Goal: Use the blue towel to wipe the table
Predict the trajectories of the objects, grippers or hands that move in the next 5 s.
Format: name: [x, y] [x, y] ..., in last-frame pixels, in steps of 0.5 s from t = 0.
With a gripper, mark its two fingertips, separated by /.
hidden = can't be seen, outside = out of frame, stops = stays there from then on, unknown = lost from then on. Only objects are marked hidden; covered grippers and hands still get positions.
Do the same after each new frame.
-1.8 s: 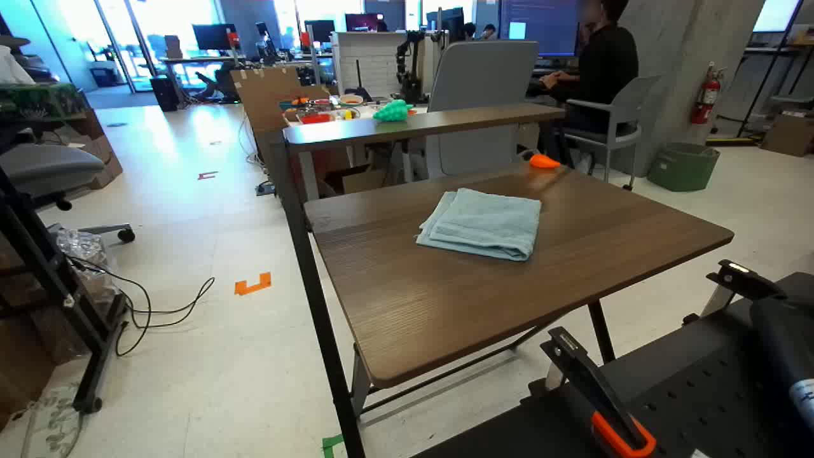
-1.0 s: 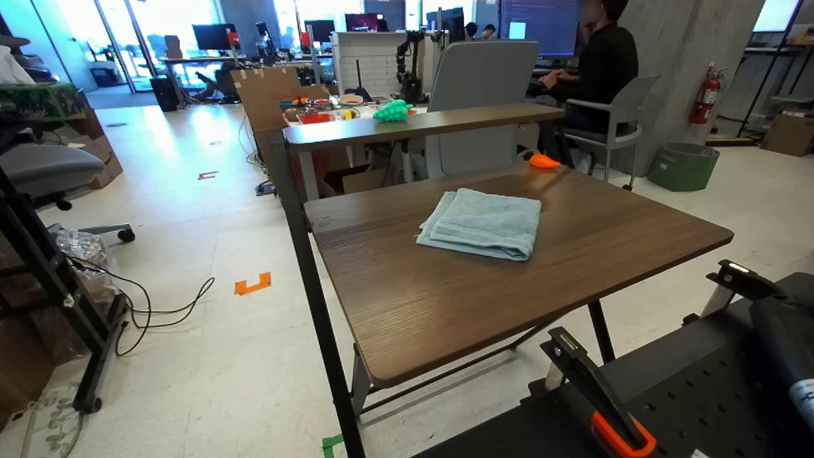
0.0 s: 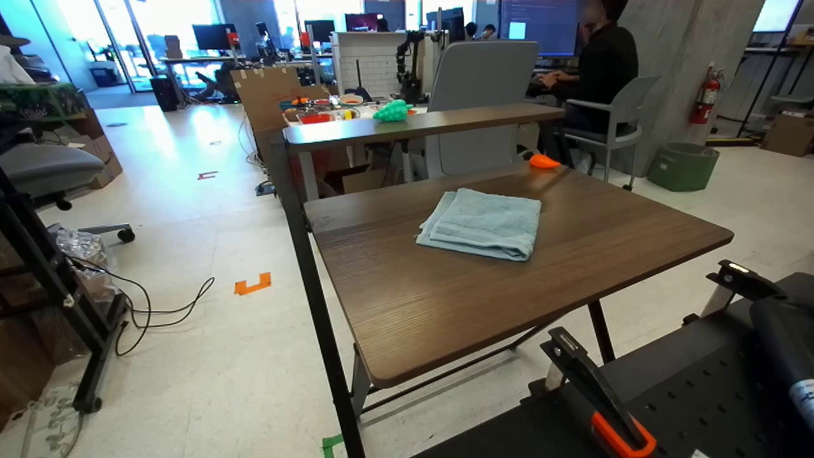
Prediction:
gripper: outside [525, 35]/[472, 19] [519, 40]/[469, 25] [512, 116]/[468, 103] [512, 147]/[474, 135] [524, 165]/[486, 153] [537, 171]/[497, 158] [536, 171]/[497, 158] [536, 171]/[497, 158] [496, 192]/[465, 173] [506, 225]/[475, 204]

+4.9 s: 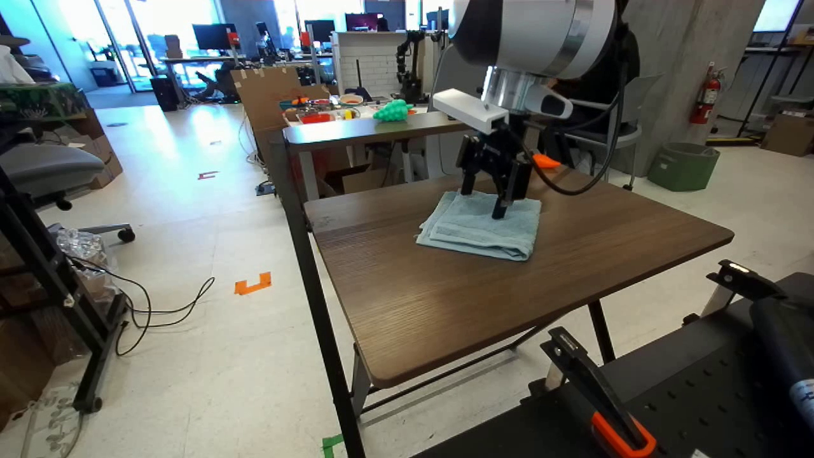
folded blue towel: [482, 223] [492, 223] [502, 221] [524, 201] [555, 189] [593, 197] [615, 203] [614, 213] [598, 230] [549, 249] [498, 264]
gripper: [497, 217]/[468, 196] [520, 227]/[487, 208] [516, 228]/[486, 208] [539, 215]/[524, 194] [563, 206]/[548, 186] [630, 201]/[594, 186] [676, 201]/[623, 193] [669, 221]/[613, 216] [661, 238]/[600, 240] [600, 266]/[538, 268] [564, 281]/[501, 279]

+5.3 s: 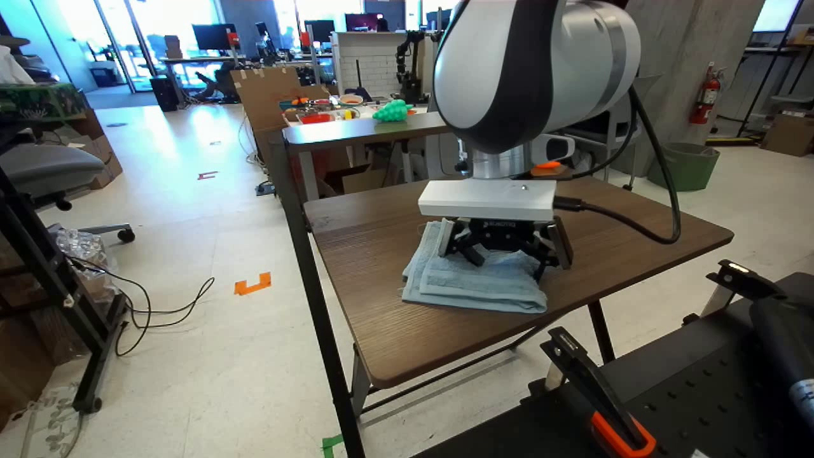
folded blue towel: [476, 267] [431, 257] [442, 221] [460, 201] [461, 203] [462, 206] [451, 211] [426, 225] [416, 229] [411, 230] [375, 232]
gripper: [537, 289]/[477, 282] [484, 284]/[434, 266] [473, 248]/[441, 230] [488, 193]/[462, 182] [481, 192]/[460, 181] [475, 230]/[458, 217] [474, 231]/[455, 217] [454, 252]/[424, 232] [445, 266]/[407, 244] [444, 262]/[408, 240] [401, 263]/[370, 237]

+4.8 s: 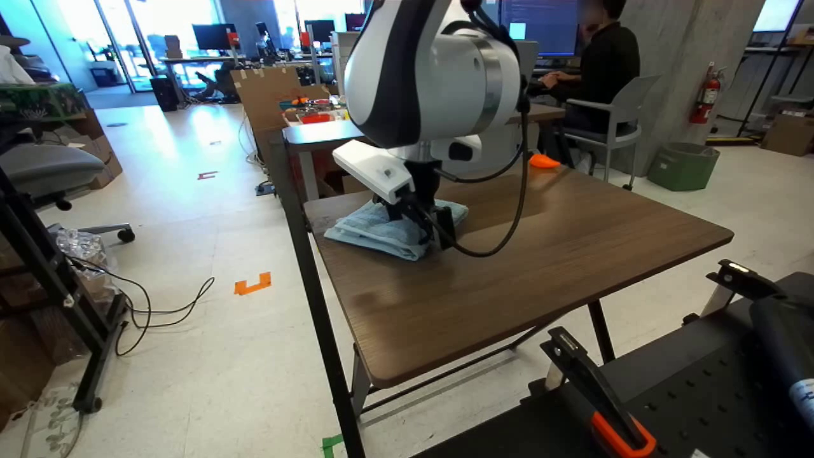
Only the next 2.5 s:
folded blue towel: [397, 228] [348, 236] [385, 212] [425, 197] [452, 202] [459, 206]
gripper: [425, 259]/[394, 234] [369, 272]/[338, 242] [396, 247]/[371, 219] [458, 220]/[436, 193] [493, 219]/[460, 195] [541, 199]/[497, 173]

